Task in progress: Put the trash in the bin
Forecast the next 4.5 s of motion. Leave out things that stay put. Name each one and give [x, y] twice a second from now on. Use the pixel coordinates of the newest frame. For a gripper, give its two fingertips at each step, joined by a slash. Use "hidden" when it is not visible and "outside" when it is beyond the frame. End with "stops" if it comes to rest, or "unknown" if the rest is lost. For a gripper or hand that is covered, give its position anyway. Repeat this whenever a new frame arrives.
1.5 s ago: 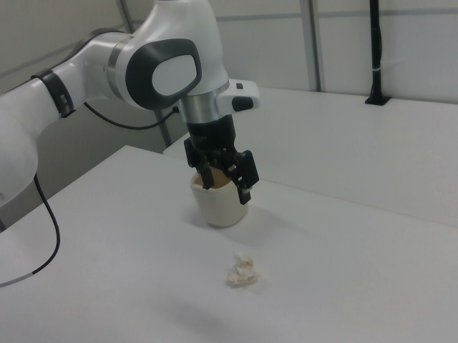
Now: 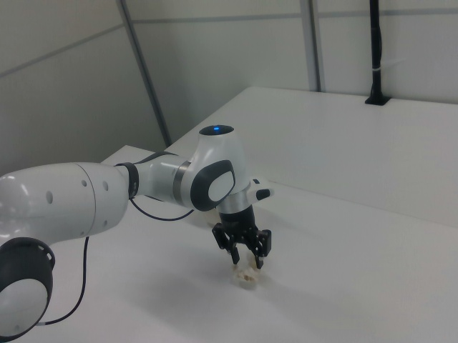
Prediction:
crumpled white tissue: [247, 272] [243, 254] [232, 223] [220, 195] hidden hidden hidden hidden hidden hidden
gripper: [260, 266]/[238, 262] [248, 265]/[242, 264] [245, 220]/[245, 220] [225, 180]/[225, 179] [226, 171]/[225, 171] [224, 181]/[208, 177] [232, 201]/[202, 192] [250, 204]/[216, 193] [249, 210]/[216, 199] [248, 212]/[215, 201]

